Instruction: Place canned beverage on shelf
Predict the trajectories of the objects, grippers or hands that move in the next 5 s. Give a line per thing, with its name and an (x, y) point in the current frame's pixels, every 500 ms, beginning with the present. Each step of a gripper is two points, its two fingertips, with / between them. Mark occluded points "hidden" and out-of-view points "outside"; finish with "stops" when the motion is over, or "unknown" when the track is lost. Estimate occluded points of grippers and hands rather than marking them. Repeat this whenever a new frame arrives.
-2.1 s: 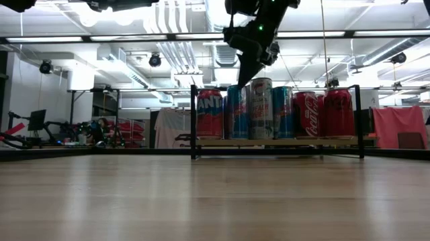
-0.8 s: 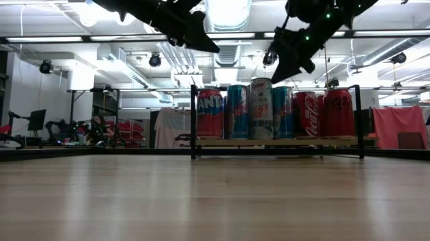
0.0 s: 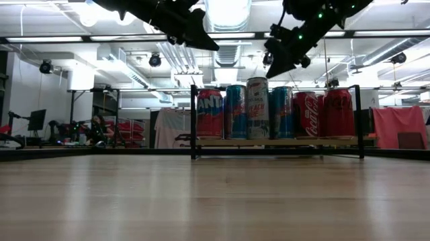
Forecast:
robot's left gripper: (218, 49)/(218, 49) (216, 46)/(216, 46) (215, 46)/(215, 46) (215, 48)/(215, 48) (215, 48)/(215, 48) (216, 45)/(216, 45) (215, 28)/(215, 28) stops
robot's right gripper: (267, 78)/(267, 78) (264, 91)/(264, 91) (257, 63)/(257, 63) (260, 77)/(260, 77) (263, 76)/(263, 76) (283, 60)/(283, 60) (281, 74)/(281, 74) (279, 83)/(279, 83) (282, 86)/(282, 86) (294, 78)/(294, 78) (302, 90)/(302, 90)

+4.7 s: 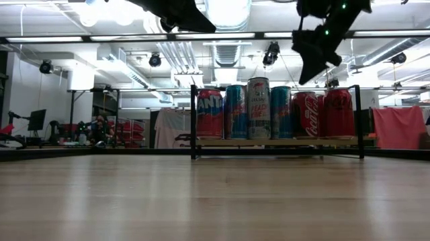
robot's left gripper: (214, 30)/(214, 30) (215, 30)/(215, 30) (215, 30)/(215, 30) (215, 28)/(215, 28) (215, 28)/(215, 28) (215, 28)/(215, 28) (215, 28)/(215, 28) (215, 28)/(215, 28) (215, 26)/(215, 26) (217, 20)/(217, 20) (217, 20)/(217, 20)
robot's right gripper: (300, 84)/(300, 84) (304, 91)/(304, 91) (305, 92)/(305, 92) (308, 90)/(308, 90) (324, 78)/(324, 78) (330, 89)/(330, 89) (334, 89)/(334, 89) (329, 92)/(329, 92) (324, 84)/(324, 84) (325, 93)/(325, 93) (320, 96)/(320, 96)

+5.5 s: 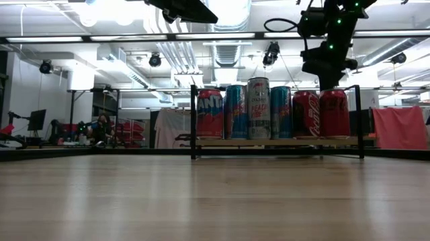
robot's left gripper: (217, 20)/(217, 20) (217, 20)/(217, 20) (214, 15)/(214, 15) (213, 12)/(213, 12) (213, 12)/(213, 12) (201, 17)/(201, 17) (139, 10)/(139, 10) (113, 10)/(113, 10) (108, 29)/(108, 29) (115, 71)/(115, 71) (117, 79)/(117, 79)
robot's right gripper: (323, 97)/(323, 97) (319, 97)/(319, 97) (312, 86)/(312, 86) (308, 101)/(308, 101) (310, 101)/(310, 101) (301, 82)/(301, 82) (306, 18)/(306, 18) (319, 29)/(319, 29) (339, 42)/(339, 42) (339, 56)/(339, 56) (332, 82)/(332, 82)

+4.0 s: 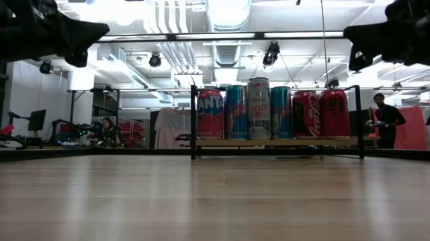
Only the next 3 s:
robot's left gripper: (108, 29)/(108, 29) (115, 71)/(115, 71) (117, 79)/(117, 79) (117, 84)/(117, 84) stops
robot's right gripper: (339, 42)/(339, 42) (339, 56)/(339, 56) (332, 82)/(332, 82) stops

